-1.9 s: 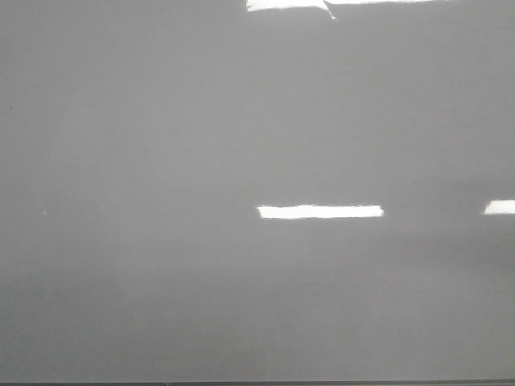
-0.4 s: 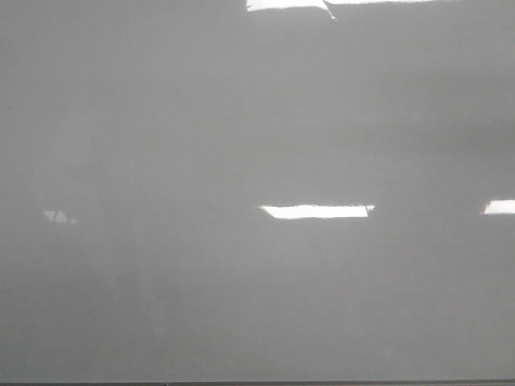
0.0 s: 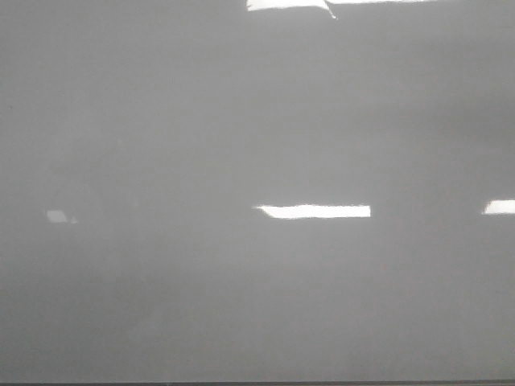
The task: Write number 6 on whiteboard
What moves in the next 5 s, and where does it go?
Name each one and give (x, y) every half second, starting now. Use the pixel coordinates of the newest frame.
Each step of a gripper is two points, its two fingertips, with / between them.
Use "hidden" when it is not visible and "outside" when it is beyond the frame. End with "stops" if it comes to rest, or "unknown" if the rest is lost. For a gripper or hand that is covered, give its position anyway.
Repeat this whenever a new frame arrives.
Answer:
white marker with black tip and taped red magnet: hidden hidden hidden hidden hidden hidden hidden hidden (117, 79) (247, 133) (272, 143)
left gripper: outside outside outside outside outside outside outside outside (87, 148)/(101, 129) (197, 220)/(218, 197) (218, 235)/(241, 210)
right gripper: outside outside outside outside outside outside outside outside outside (354, 143)/(328, 79) (332, 133)/(310, 92)

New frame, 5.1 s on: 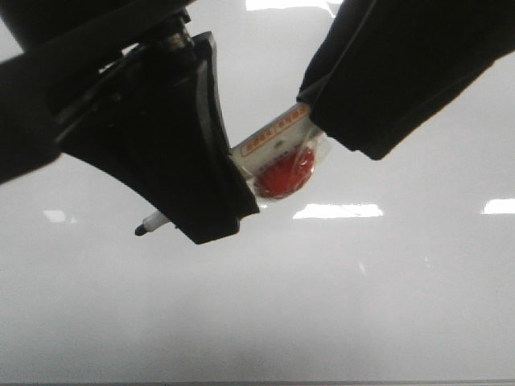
white marker with black tip and taped red magnet: (272, 143) (286, 146) (447, 44) (465, 3) (440, 26) (427, 116) (400, 92) (405, 86) (417, 84) (403, 79) (287, 54)
left gripper: (218, 235)/(241, 210) (192, 208)/(193, 145) (14, 31)/(28, 4) outside outside outside outside (124, 76)/(139, 49) (342, 163)/(365, 131) (339, 154)/(359, 128) (228, 122)/(244, 100)
right gripper: (327, 131)/(306, 95) (341, 131)/(319, 95) (491, 39)/(476, 14) outside (464, 35)/(456, 14) (451, 123)/(444, 107) (445, 96)/(437, 68) (473, 85)/(456, 49) (496, 80)/(473, 43) (496, 80)/(473, 43) outside

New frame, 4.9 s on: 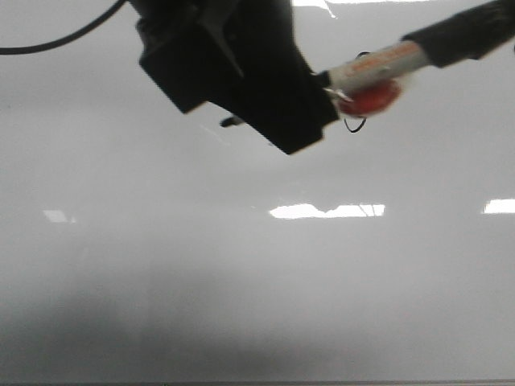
white marker with black tip and taped red magnet: (375, 70) (38, 10) hidden hidden hidden hidden hidden hidden hidden hidden hidden
left gripper: (306, 146)/(323, 122) (10, 56)/(21, 39) outside outside outside outside outside outside outside outside outside

